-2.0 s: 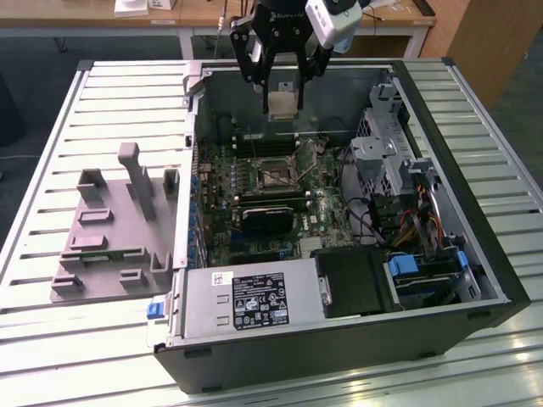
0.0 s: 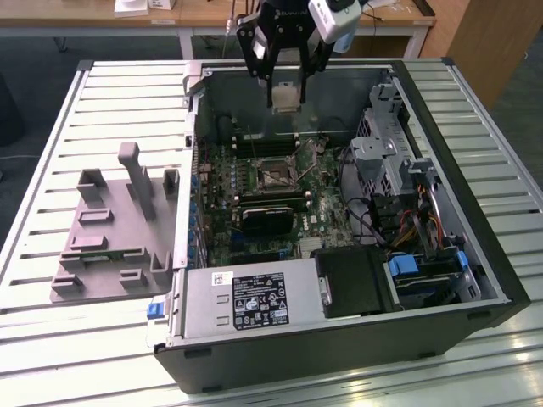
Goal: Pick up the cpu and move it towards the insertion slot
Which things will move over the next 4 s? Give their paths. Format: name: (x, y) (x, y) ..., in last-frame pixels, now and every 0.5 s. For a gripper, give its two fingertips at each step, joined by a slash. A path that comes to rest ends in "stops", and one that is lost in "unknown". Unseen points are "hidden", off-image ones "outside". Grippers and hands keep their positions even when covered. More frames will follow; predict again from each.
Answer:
square silver CPU: (286, 98) (286, 96) (287, 93) (286, 90) (285, 87) (283, 84) stops
black robot gripper: (270, 105)/(303, 102) (270, 103)/(303, 99) (271, 101)/(303, 97) (270, 97)/(302, 94) (269, 94)/(300, 91) (269, 91)/(299, 88) stops

